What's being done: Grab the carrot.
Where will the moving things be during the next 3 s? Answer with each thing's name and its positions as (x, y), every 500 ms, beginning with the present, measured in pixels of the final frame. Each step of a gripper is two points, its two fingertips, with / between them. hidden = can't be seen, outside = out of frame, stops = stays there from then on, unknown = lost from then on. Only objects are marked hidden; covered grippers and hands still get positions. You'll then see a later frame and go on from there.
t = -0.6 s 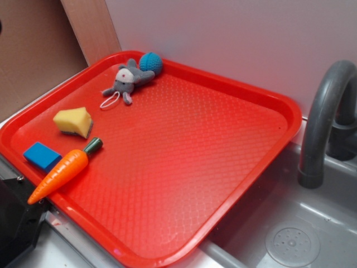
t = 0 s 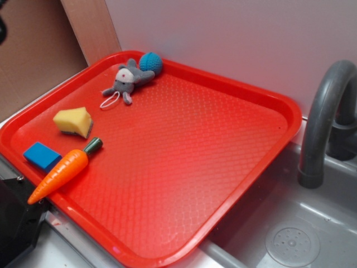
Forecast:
orange toy carrot: (66, 170) (66, 170) (66, 170) (66, 170) (66, 170) (66, 166) (66, 157)
robot's right gripper: outside/(2, 36) (19, 41)/(46, 51) (54, 90)/(78, 104) (55, 127)/(78, 144) (45, 163)/(65, 184) (52, 173)/(66, 189) (55, 127)/(70, 140)

